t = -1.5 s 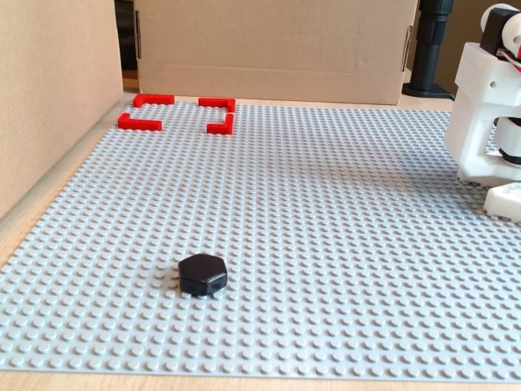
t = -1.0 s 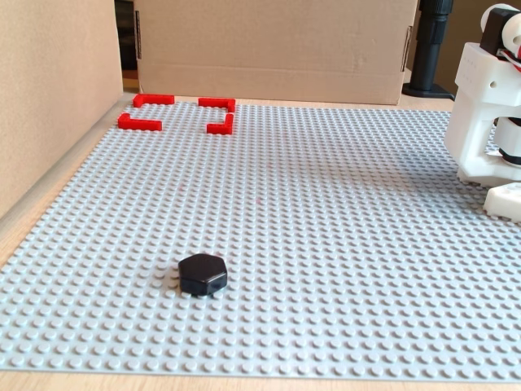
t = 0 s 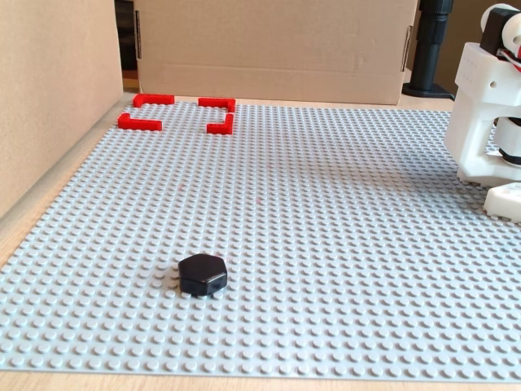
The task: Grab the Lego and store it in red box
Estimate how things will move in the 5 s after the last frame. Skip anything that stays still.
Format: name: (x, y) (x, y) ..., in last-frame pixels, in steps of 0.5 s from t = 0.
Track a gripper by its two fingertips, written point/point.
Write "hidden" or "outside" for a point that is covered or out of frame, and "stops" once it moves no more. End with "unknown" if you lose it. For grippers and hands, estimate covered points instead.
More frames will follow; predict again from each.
black hexagonal Lego piece: (203, 274) (203, 274) (203, 274) (203, 274) (203, 274) (203, 274) (203, 274) (203, 274) (206, 278) (218, 288) (218, 285)
white robot gripper: outside outside outside outside (239, 116)/(222, 103) (229, 229)/(206, 207) (202, 265)/(177, 232) (221, 283)/(190, 243) (227, 300)/(191, 257) (228, 314)/(192, 273) (225, 314)/(194, 276)

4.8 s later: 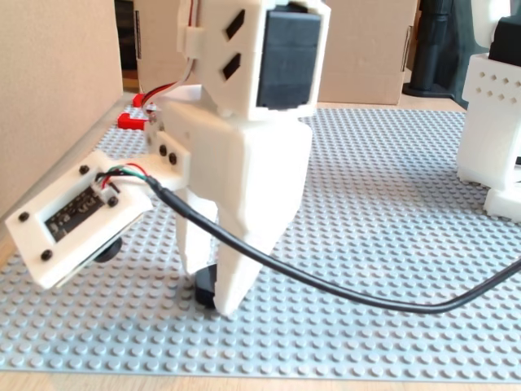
black hexagonal Lego piece: (218, 285) hidden hidden hidden hidden (203, 41) (211, 98) (208, 112) stops
white robot gripper: (225, 314)/(194, 276) outside outside outside outside (185, 43)/(215, 40) (196, 94)/(225, 91) (188, 45)/(210, 43) outside outside outside

